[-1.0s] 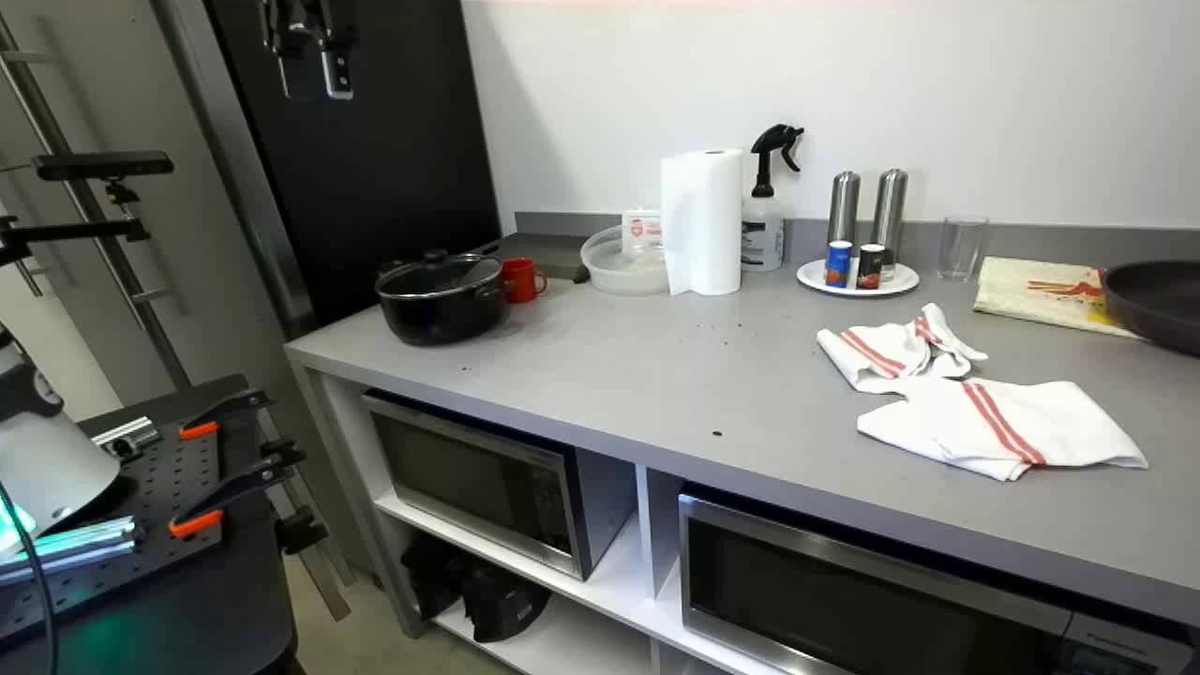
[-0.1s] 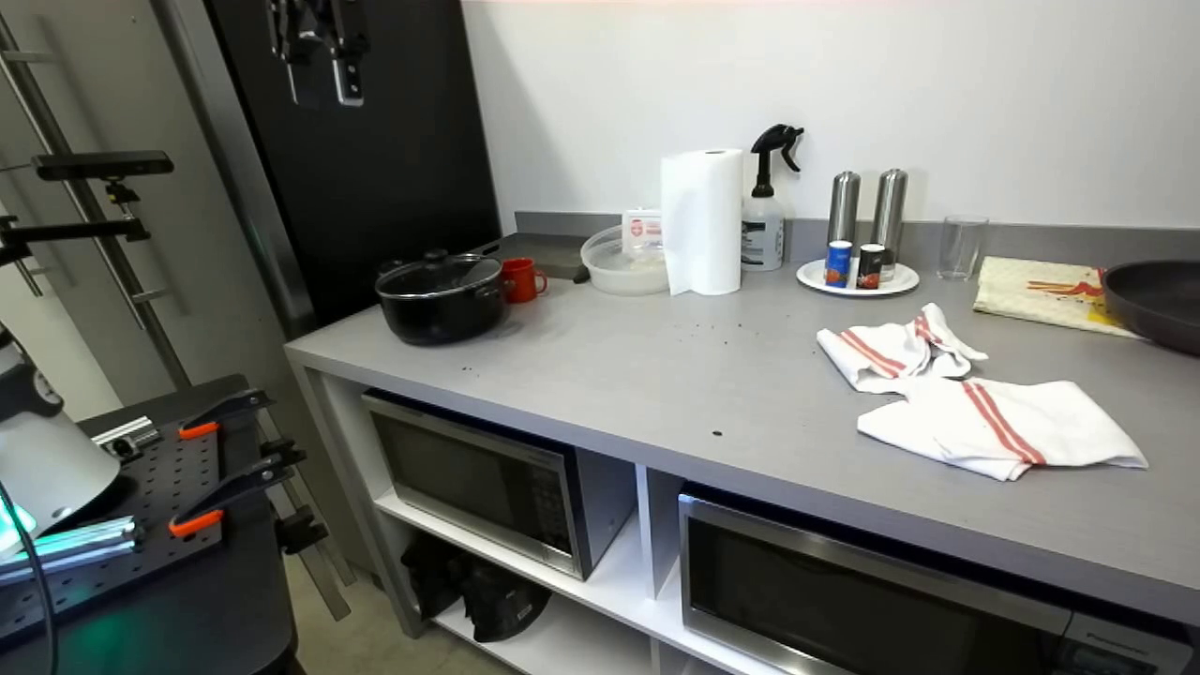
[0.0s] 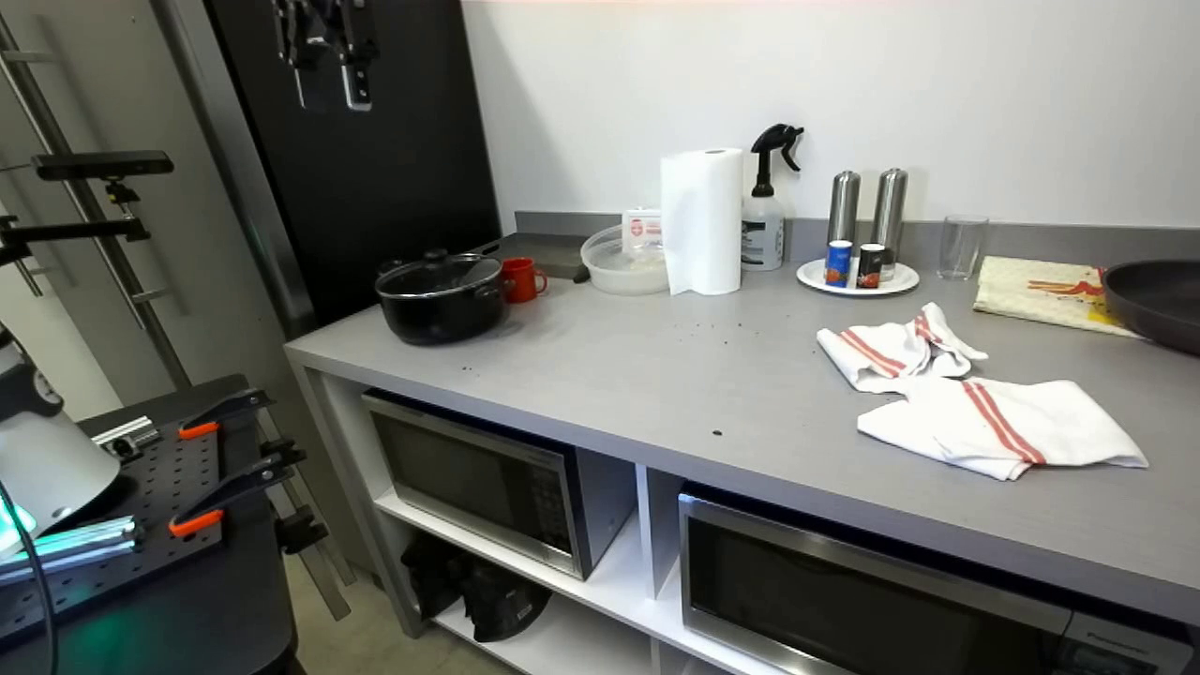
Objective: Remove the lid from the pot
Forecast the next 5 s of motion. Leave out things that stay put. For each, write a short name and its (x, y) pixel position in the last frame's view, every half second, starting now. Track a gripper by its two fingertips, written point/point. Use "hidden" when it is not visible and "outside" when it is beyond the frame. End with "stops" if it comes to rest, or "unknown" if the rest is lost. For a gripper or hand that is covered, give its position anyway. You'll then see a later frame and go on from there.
gripper: (364, 113)/(322, 113) (440, 164)/(389, 163) (475, 192)/(423, 190) (485, 220)/(435, 216) (467, 243)/(419, 238) (456, 243)/(408, 241) (459, 248)/(413, 247) (464, 252)/(419, 251) (462, 254)/(423, 254) stops

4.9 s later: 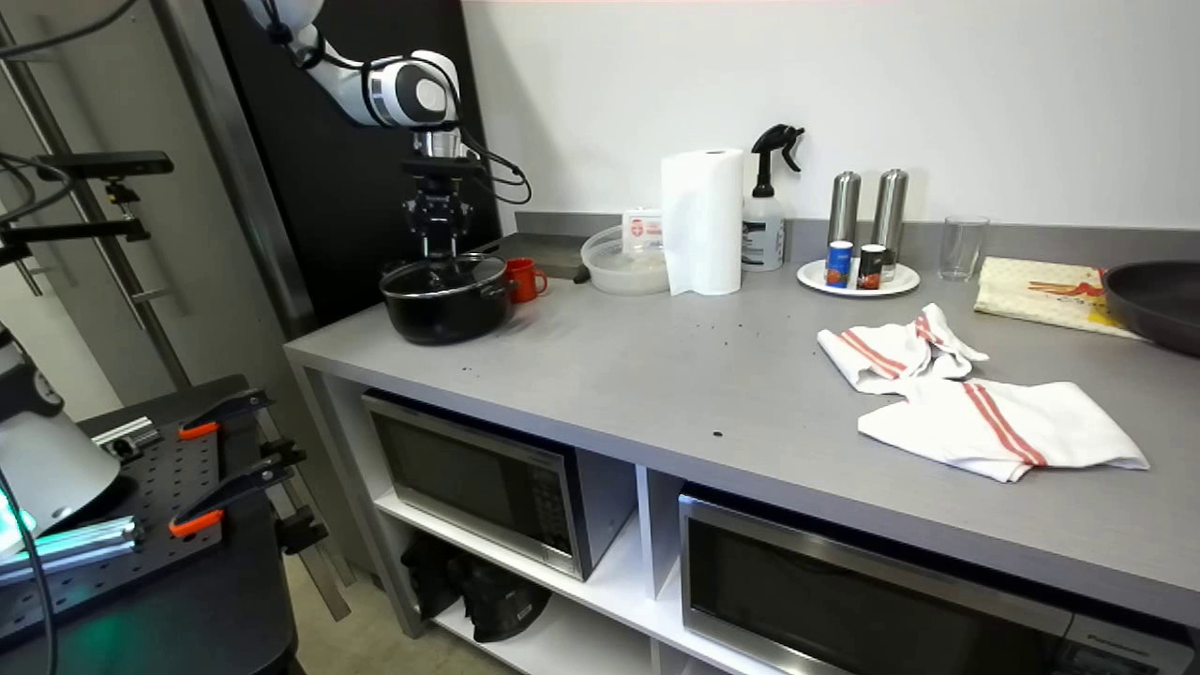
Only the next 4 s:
glass pot lid: (443, 274) (444, 258) (467, 232) (514, 222) (550, 226) (585, 272) (588, 315) (587, 344) (587, 352)
gripper: (455, 254)/(432, 254) (455, 239)/(432, 239) (476, 211)/(452, 212) (525, 199)/(500, 199) (564, 203)/(538, 200) (598, 248)/(573, 242) (603, 298)/(580, 290) (598, 327)/(575, 320) (598, 334)/(575, 327)

